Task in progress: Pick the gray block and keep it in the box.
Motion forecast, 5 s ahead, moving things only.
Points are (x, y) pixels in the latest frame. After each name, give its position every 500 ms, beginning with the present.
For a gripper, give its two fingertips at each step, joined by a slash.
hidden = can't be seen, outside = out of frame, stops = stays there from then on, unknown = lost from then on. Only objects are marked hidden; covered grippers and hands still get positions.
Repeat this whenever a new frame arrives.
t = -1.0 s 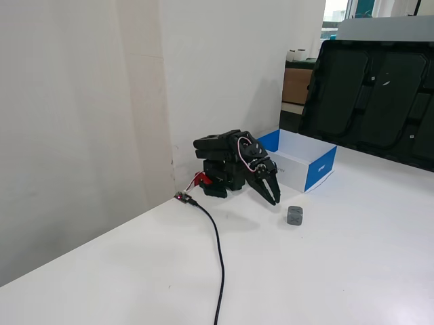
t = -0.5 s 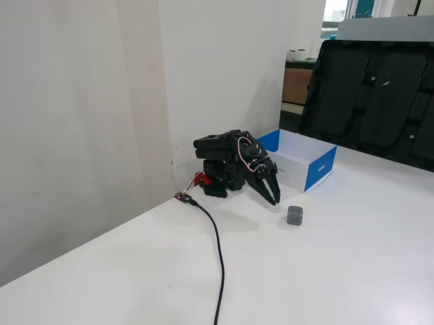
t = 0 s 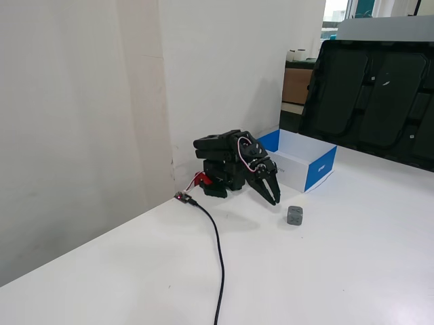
gray block: (295, 215) (295, 215) (295, 215) (295, 215) (295, 215) (295, 215) (295, 215) (295, 215) (289, 215) (295, 206) (307, 176)
gripper: (276, 205)/(276, 205) (276, 205)/(276, 205) (277, 205)/(277, 205) (277, 204)/(277, 204) (279, 198)/(279, 198) (282, 200)/(290, 199) (283, 204)/(300, 205) (282, 210)/(301, 213) (282, 216)/(294, 219) (288, 209)/(299, 211) (301, 181)/(312, 180)

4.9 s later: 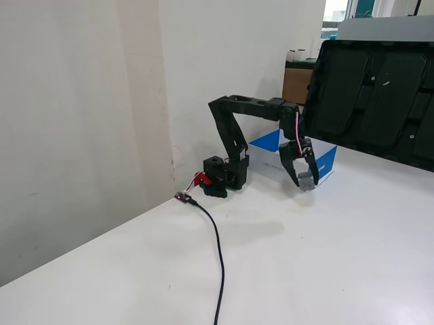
gray block: (307, 181) (310, 153) (305, 143) (301, 143) hidden hidden hidden hidden hidden hidden hidden
gripper: (299, 187)/(310, 186) (304, 159)/(314, 156) (296, 149)/(304, 145) (295, 148)/(302, 144) (295, 148)/(304, 143) (309, 156)/(309, 156) (293, 181)/(293, 181) (276, 198)/(276, 198) (275, 200)/(275, 200) (272, 205)/(272, 205) (272, 206)/(272, 206)

